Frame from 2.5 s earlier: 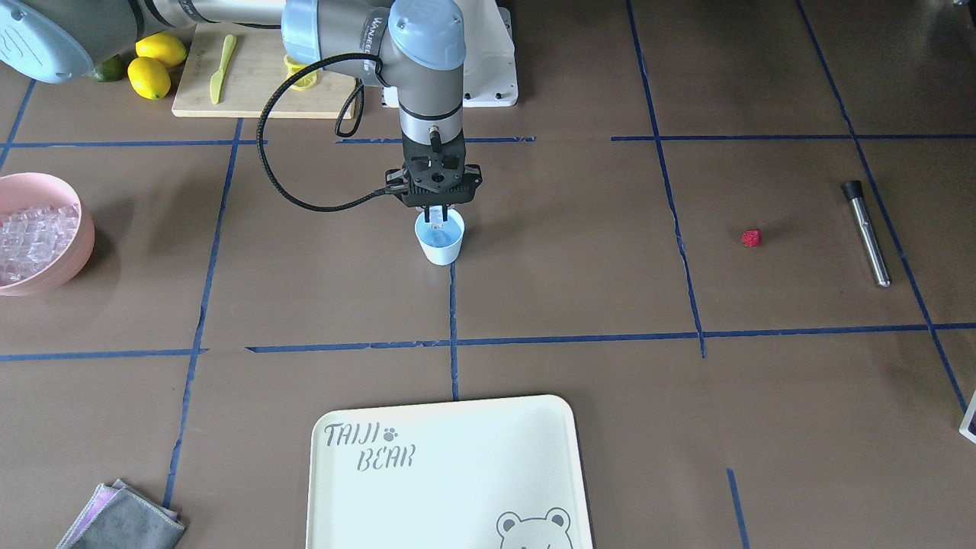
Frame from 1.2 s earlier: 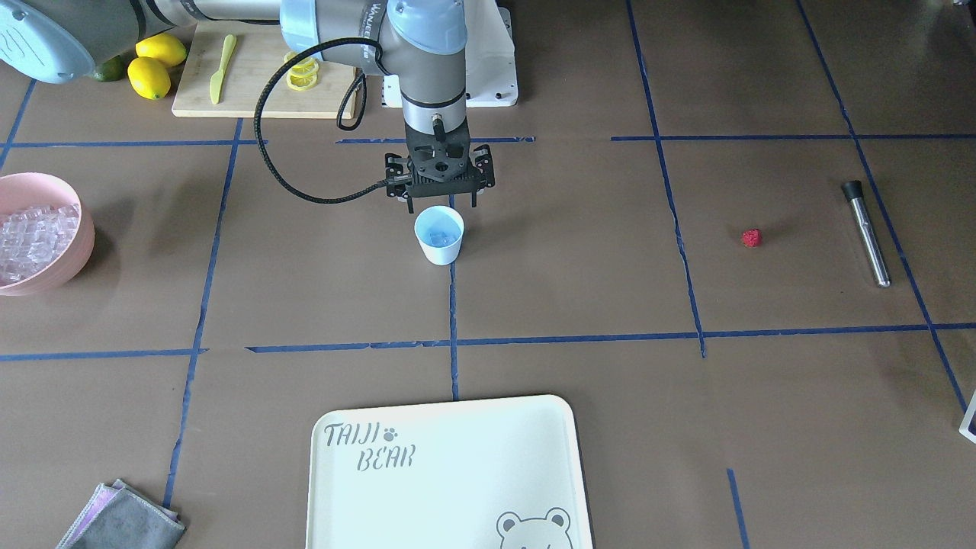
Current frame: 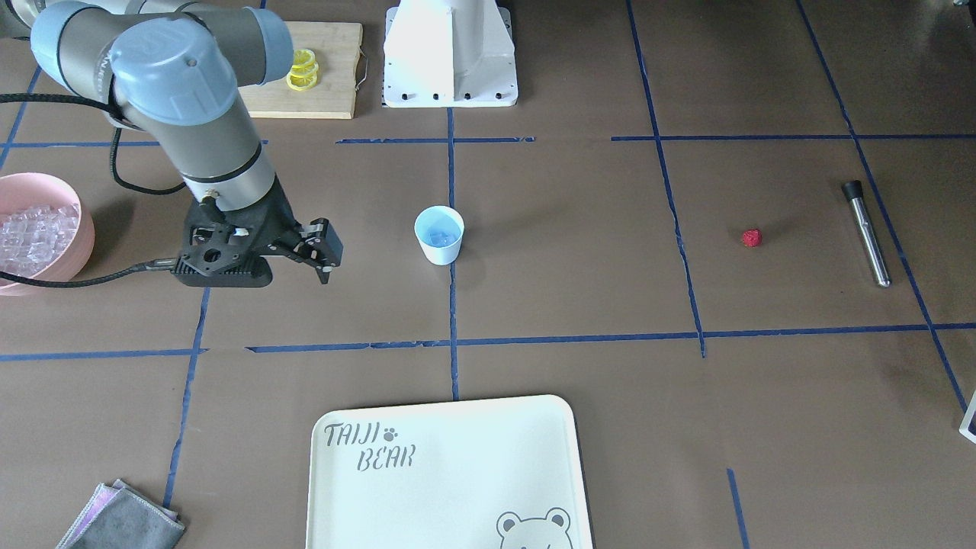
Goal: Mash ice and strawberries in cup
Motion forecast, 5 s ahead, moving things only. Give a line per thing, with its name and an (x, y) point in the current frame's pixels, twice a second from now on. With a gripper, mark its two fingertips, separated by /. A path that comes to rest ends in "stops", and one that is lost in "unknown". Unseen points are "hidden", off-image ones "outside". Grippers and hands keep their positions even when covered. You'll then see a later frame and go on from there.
red strawberry: (750, 238) (750, 238) (750, 238) (750, 238) (750, 238) (750, 238) (751, 238) (752, 238) (753, 238) (669, 231) (579, 224)
robot's left gripper: outside/(972, 140) (962, 171)/(902, 161) (873, 184)/(814, 180) (820, 218)/(767, 218) (791, 235)/(743, 237) (779, 234)/(732, 237) (774, 235)/(732, 238) (767, 238)/(736, 240) (757, 239)/(741, 240) (725, 218)/(708, 219) (619, 206)/(600, 209)
robot's right gripper: (295, 292)/(228, 288) (213, 323)/(143, 320) (74, 318)/outside outside outside outside outside outside outside outside outside

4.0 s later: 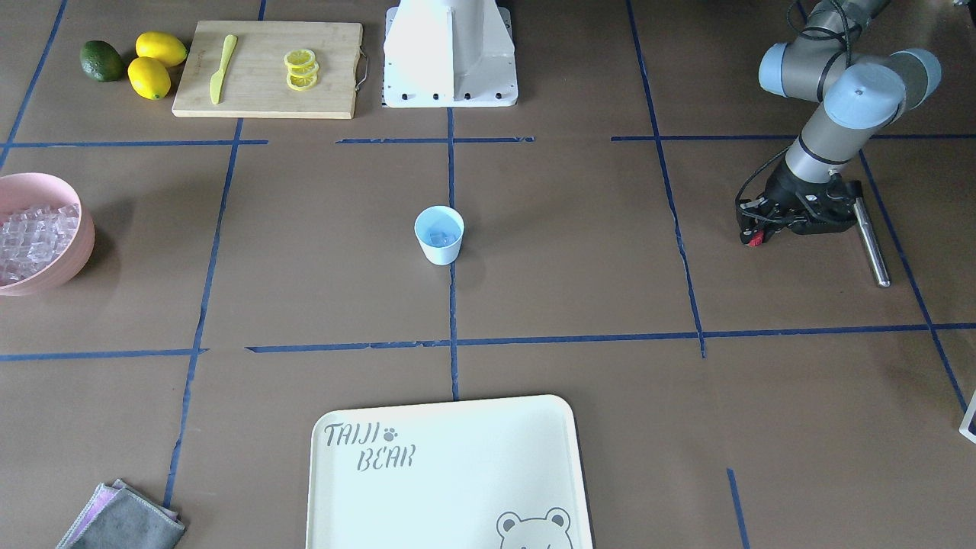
red strawberry: (753, 238) (664, 231) (574, 224) (484, 217) (457, 212) (440, 214) (439, 231) (439, 237) stops
robot's left gripper: (756, 239)/(740, 239) (721, 217)/(703, 219) (611, 206)/(593, 209) (496, 213)/(477, 216) (454, 205)/(435, 207) (447, 208)/(428, 210) (446, 227)/(428, 229) (456, 222)/(415, 227) (474, 210)/(418, 215) (580, 202)/(521, 203) (758, 212)/(695, 206)

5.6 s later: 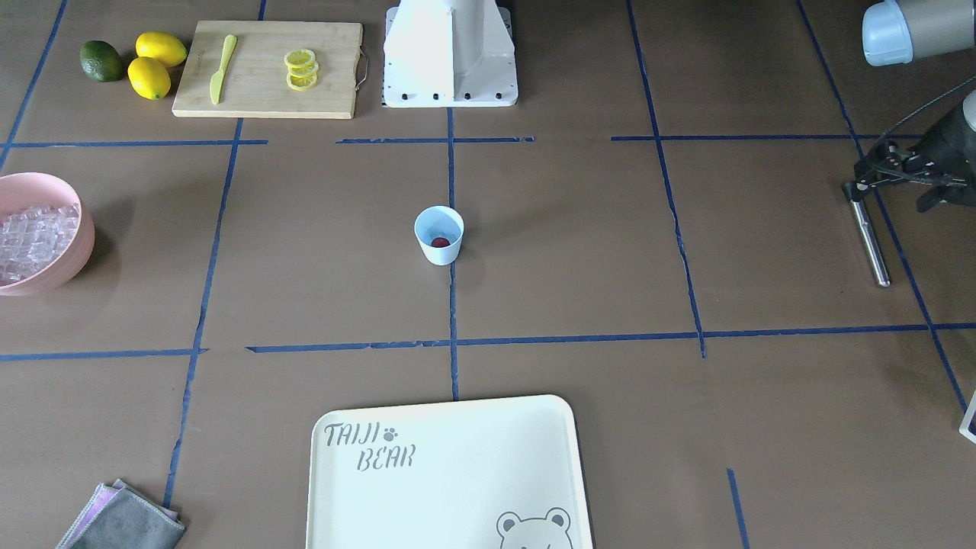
steel muddler with black tip: (868, 232) (868, 232) (868, 232) (868, 232) (868, 232) (868, 232) (860, 227) (843, 230) (803, 248) (733, 226) (657, 192)
robot's left gripper: (909, 209)/(848, 199) (925, 235)/(872, 230) (931, 258)/(881, 258) (899, 262)/(853, 263) (892, 261)/(848, 262) (887, 261)/(853, 262) (876, 259)/(862, 260) (858, 254)/(844, 253) (826, 281)/(809, 274) (742, 266)/(721, 256) (665, 200)/(643, 187)

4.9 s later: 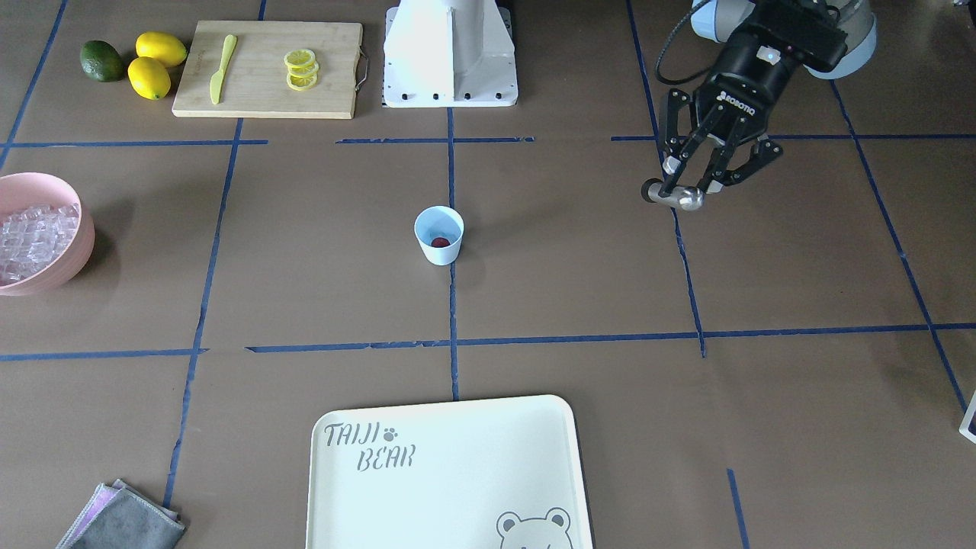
steel muddler with black tip: (671, 194) (619, 188) (566, 183) (514, 177) (473, 182) (455, 190) (442, 199) (434, 207) (436, 215) (434, 214) (430, 209)
robot's left gripper: (682, 216)/(660, 204) (617, 164)/(595, 149) (559, 170)/(539, 156) (521, 176)/(502, 162) (479, 179)/(460, 166) (451, 194)/(433, 181) (434, 200)/(416, 189) (434, 206)/(416, 195) (433, 214)/(416, 203) stops

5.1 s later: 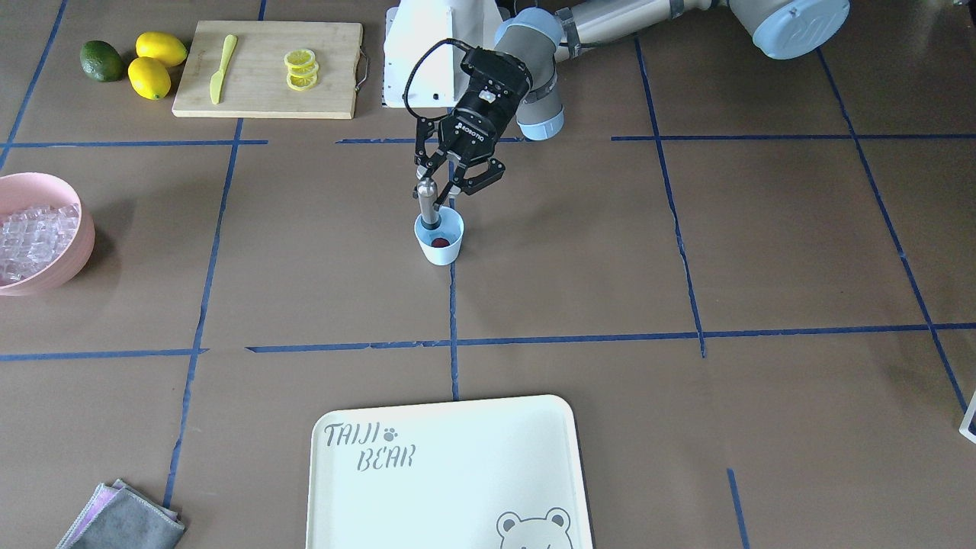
steel muddler with black tip: (429, 207) (461, 204) (494, 201) (587, 216) (739, 249) (833, 241) (875, 235) (899, 233) (886, 236) (873, 238) (868, 239)
robot's left gripper: (430, 207)/(413, 197) (429, 173)/(411, 159) (488, 184)/(468, 168) (610, 268)/(593, 255) (747, 293)/(733, 286) (844, 271)/(832, 269) (888, 265)/(873, 264) (914, 264)/(899, 265) (905, 266)/(890, 266) (892, 263)/(877, 263) (908, 258)/(866, 258)

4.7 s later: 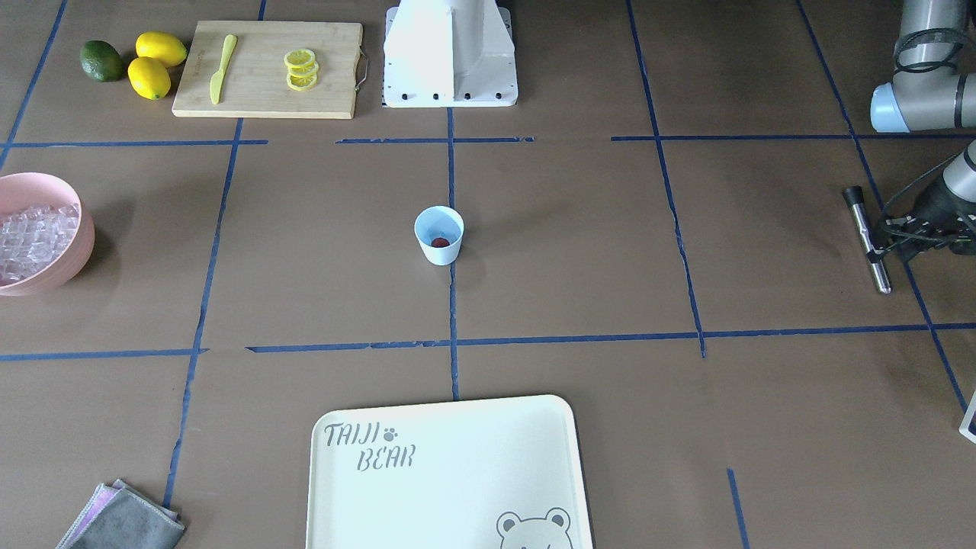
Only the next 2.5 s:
robot's left gripper: (895, 262)/(873, 262) (910, 255)/(862, 253) (969, 236)/(915, 229) outside outside outside

